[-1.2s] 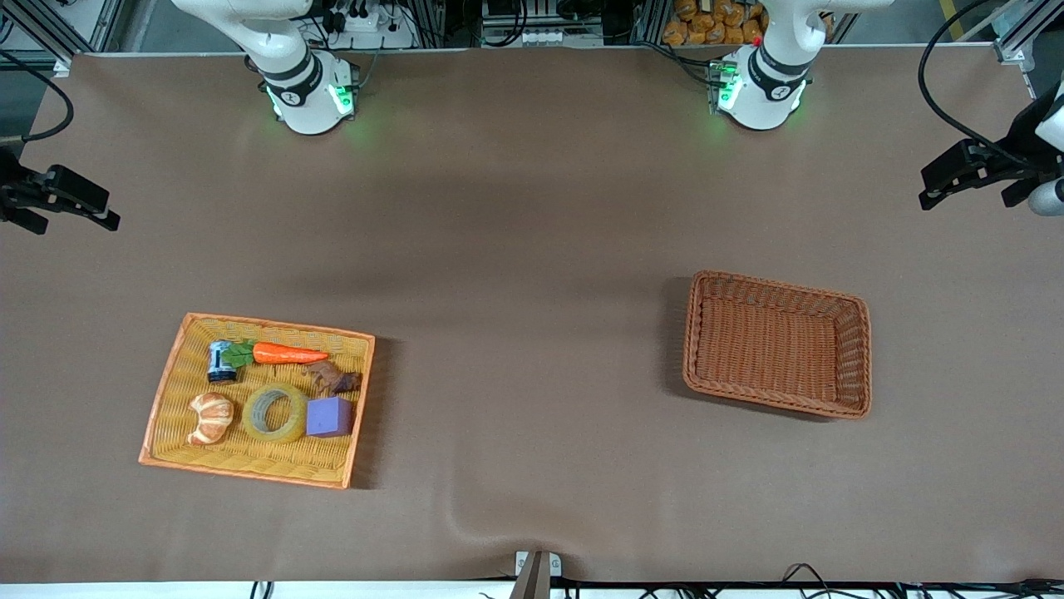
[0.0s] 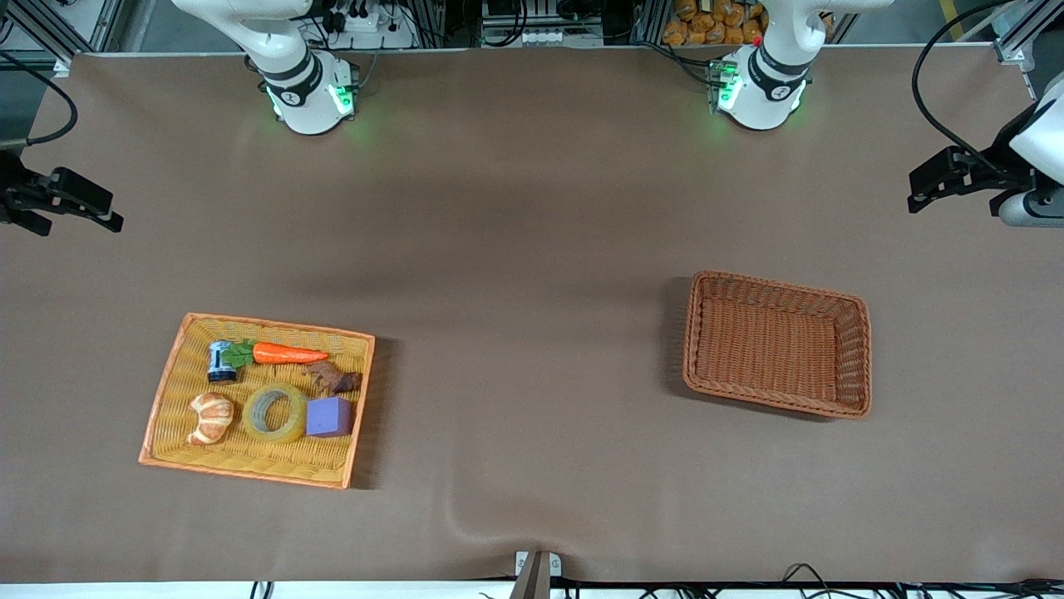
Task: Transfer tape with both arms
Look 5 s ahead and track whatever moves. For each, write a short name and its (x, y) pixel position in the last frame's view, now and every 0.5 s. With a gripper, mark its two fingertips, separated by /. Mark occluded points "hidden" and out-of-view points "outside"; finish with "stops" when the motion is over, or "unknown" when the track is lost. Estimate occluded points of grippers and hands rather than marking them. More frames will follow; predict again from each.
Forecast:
yellow tape roll: (274, 413) (274, 413) (274, 413) (274, 413) (274, 413) (274, 413) (274, 413) (274, 414) (268, 422) (314, 402) (426, 352)
robot's left gripper: (913, 207)/(988, 209) (907, 211)/(981, 214) (903, 216)/(977, 219) (911, 218)/(985, 220) (919, 226)/(992, 226) (913, 228)/(986, 228) (896, 228)/(967, 231) (872, 225)/(944, 231) (870, 226)/(942, 233) (870, 226)/(942, 232) (836, 224)/(907, 227)
robot's right gripper: (54, 231)/(120, 227) (93, 260)/(154, 256) (106, 310)/(165, 307) (141, 334)/(195, 332) (220, 378)/(266, 375) (235, 415)/(281, 411) (238, 419)/(279, 417) (254, 422)/(264, 421) (237, 431)/(249, 430) (270, 413)/(282, 410) (390, 357)/(403, 357)

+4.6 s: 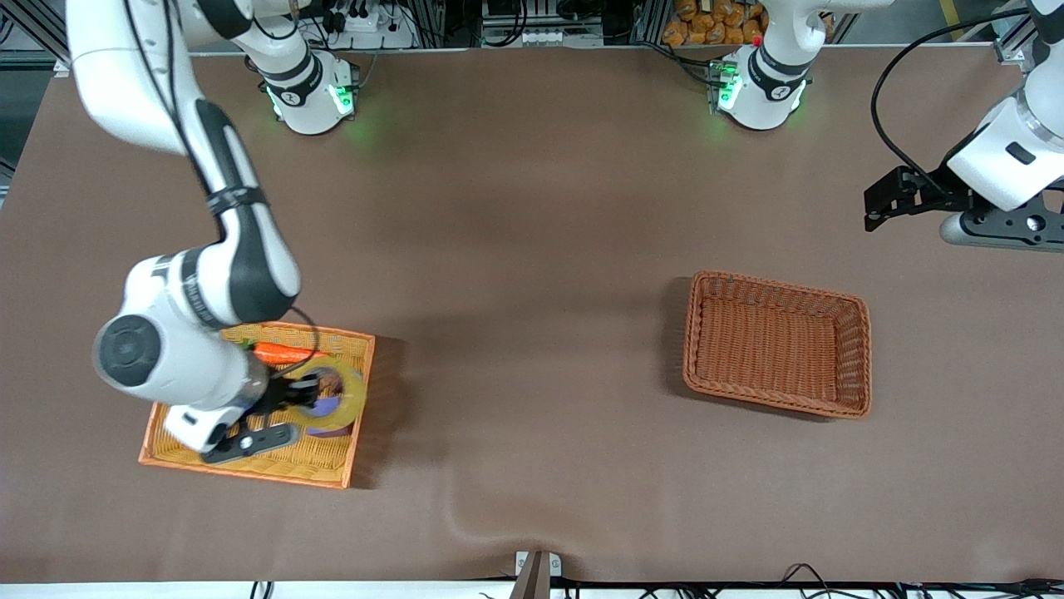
yellow tape roll: (327, 396) (464, 337) (549, 318) (567, 321) (567, 321) (567, 321) (567, 321) (591, 319) (649, 318) (730, 319) (763, 330)
robot's left gripper: (869, 226)/(941, 232) (825, 227)/(894, 231) (735, 299)/(794, 295) (644, 335)/(693, 323) (611, 314)/(657, 303) (575, 319)/(617, 307) (565, 321)/(598, 311) (580, 316)/(590, 313) (729, 309)/(740, 305) (769, 307)/(779, 303) (777, 327)/(791, 323)
robot's right gripper: (301, 404)/(313, 400) (431, 337)/(442, 337) (525, 316)/(536, 318) (527, 319)/(556, 325) (398, 340)/(448, 348) (222, 372)/(276, 370) (145, 326)/(202, 321) (90, 290)/(153, 289) (65, 265)/(130, 266) (58, 257)/(125, 260) (68, 241)/(133, 245)

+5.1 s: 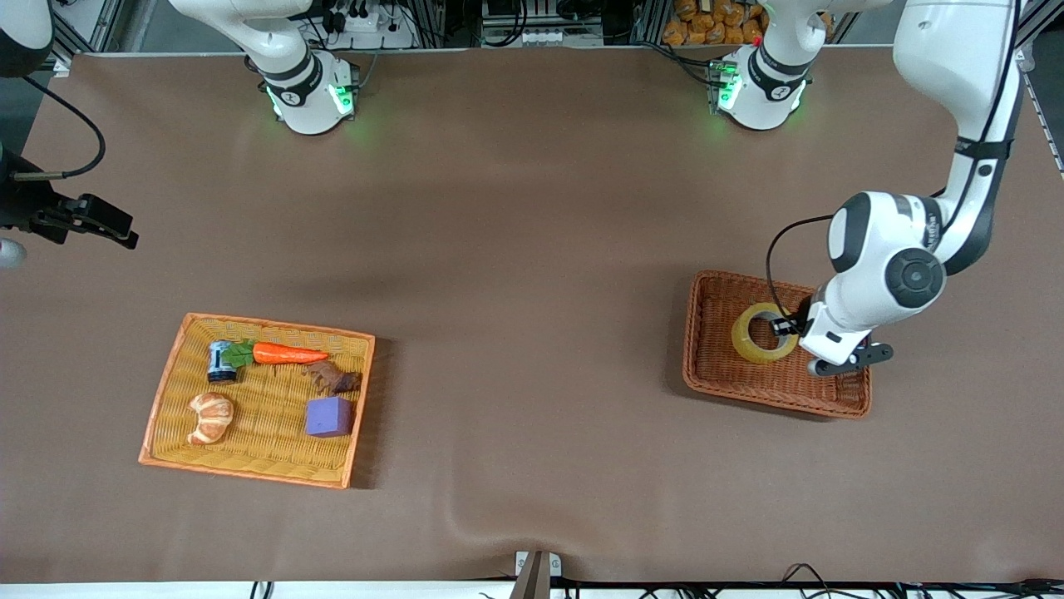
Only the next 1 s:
robot's left gripper: (778, 332)/(799, 326) (818, 294)/(877, 283) (868, 235)/(938, 225)

